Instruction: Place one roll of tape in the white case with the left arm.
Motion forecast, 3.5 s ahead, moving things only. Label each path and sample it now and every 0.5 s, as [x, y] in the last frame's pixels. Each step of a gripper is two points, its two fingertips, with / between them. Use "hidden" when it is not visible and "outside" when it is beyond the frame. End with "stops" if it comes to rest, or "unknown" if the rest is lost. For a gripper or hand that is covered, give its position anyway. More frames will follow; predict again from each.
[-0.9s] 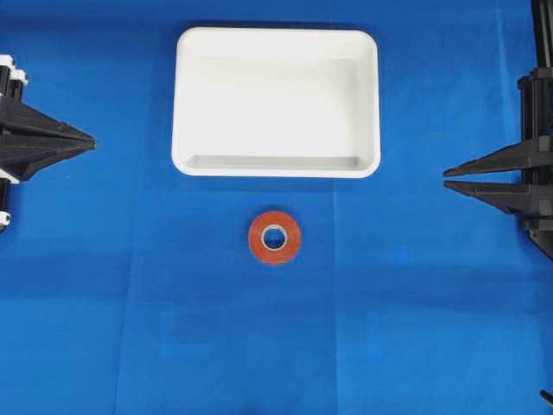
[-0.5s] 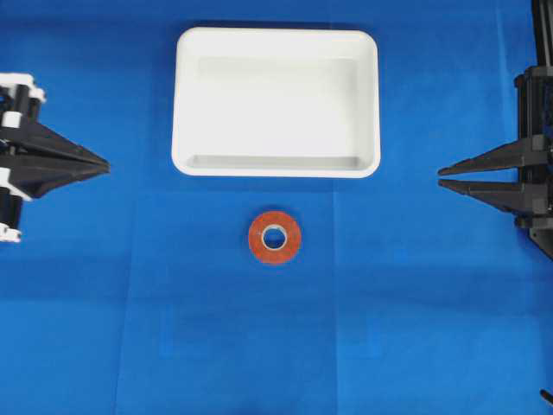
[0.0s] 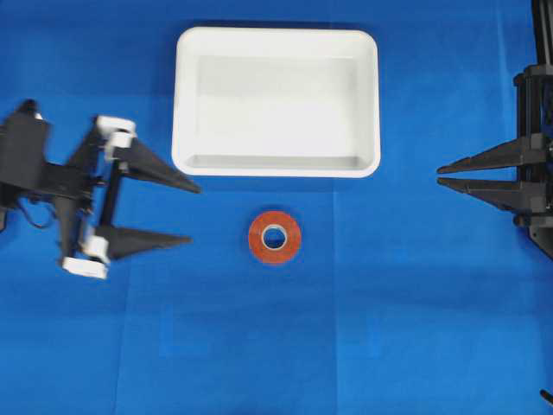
orange tape roll: [275, 237] [275, 237] [275, 237] [275, 221] [274, 179] [273, 138] [273, 123] [273, 124]
robot's left gripper: [198, 190]/[186, 246] [266, 225]/[259, 290] [275, 238]/[273, 295] [273, 250]/[273, 267] [277, 232]/[276, 252] [278, 130]/[279, 149] [280, 133]/[281, 150] [279, 102]/[284, 151]
robot's right gripper: [454, 162]/[454, 160] [448, 156]/[448, 155] [445, 158]/[445, 156] [444, 159]/[444, 158] [441, 159]/[441, 158] [438, 161]/[438, 160] [434, 162]/[434, 161] [433, 163]/[433, 162]

